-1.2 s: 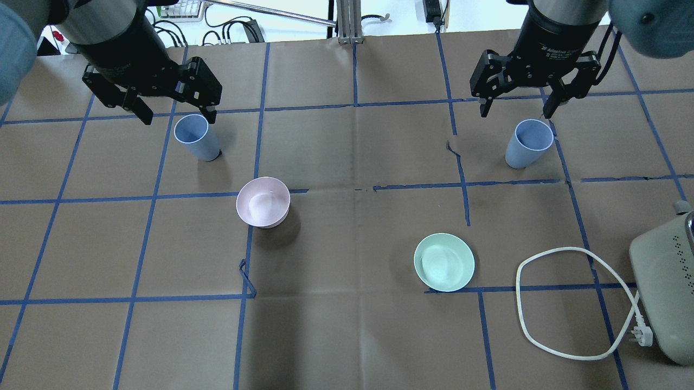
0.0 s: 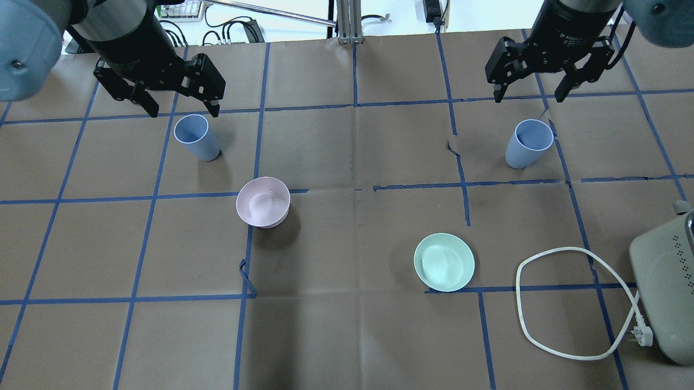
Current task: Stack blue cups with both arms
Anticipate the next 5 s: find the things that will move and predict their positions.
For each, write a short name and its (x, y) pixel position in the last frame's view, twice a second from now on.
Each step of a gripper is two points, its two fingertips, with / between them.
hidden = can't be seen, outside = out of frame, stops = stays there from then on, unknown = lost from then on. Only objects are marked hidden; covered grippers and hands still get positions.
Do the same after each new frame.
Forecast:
blue cup: (197, 138) (197, 138) (197, 138) (197, 138) (198, 137) (203, 132) (264, 113) (338, 124) (350, 128) stops
blue cup: (528, 143) (528, 143) (528, 143) (528, 143) (528, 143) (528, 143) (545, 120) (569, 96) (568, 90) (562, 87) (527, 83)
robot's left gripper: (160, 114)/(214, 113) (158, 104)/(205, 102) (179, 110)/(218, 109) (194, 129)/(230, 128) (205, 137)/(227, 137) (220, 129)/(221, 129) (277, 108)/(279, 107) (358, 119)/(360, 119) (361, 132)/(368, 131) (345, 117)/(383, 113) (286, 97)/(331, 90)
robot's right gripper: (499, 98)/(555, 98) (546, 71)/(597, 68) (560, 85)/(605, 80) (535, 123)/(574, 119) (530, 137)/(567, 134) (543, 145)/(550, 144) (562, 120)/(565, 120) (595, 90)/(598, 90) (597, 89)/(599, 89) (594, 87)/(597, 87) (559, 78)/(562, 78)

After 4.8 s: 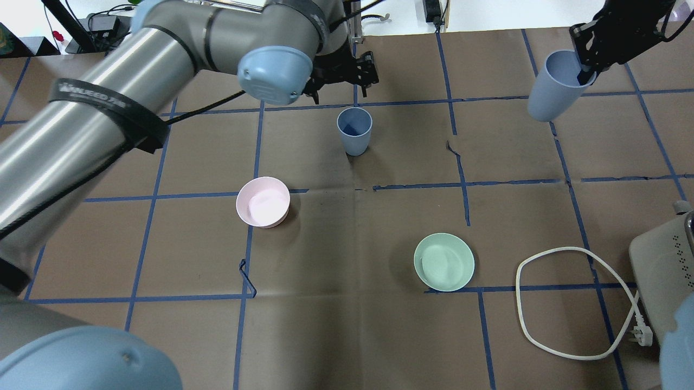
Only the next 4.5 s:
blue cup: (558, 86) (471, 78) (391, 77) (348, 96) (349, 112) stops
robot's left gripper: (315, 101)/(358, 94) (226, 103)/(276, 100) (172, 131)/(228, 132) (171, 138)/(226, 139) (171, 143)/(226, 143) stops
robot's right gripper: (580, 82)/(582, 82) (504, 72)/(507, 72) (402, 77)/(405, 78) (367, 96)/(369, 97) (367, 113)/(369, 114) (363, 115)/(372, 117) (371, 85)/(407, 94) (439, 93)/(490, 98) (482, 124)/(538, 129) (488, 126)/(546, 131)

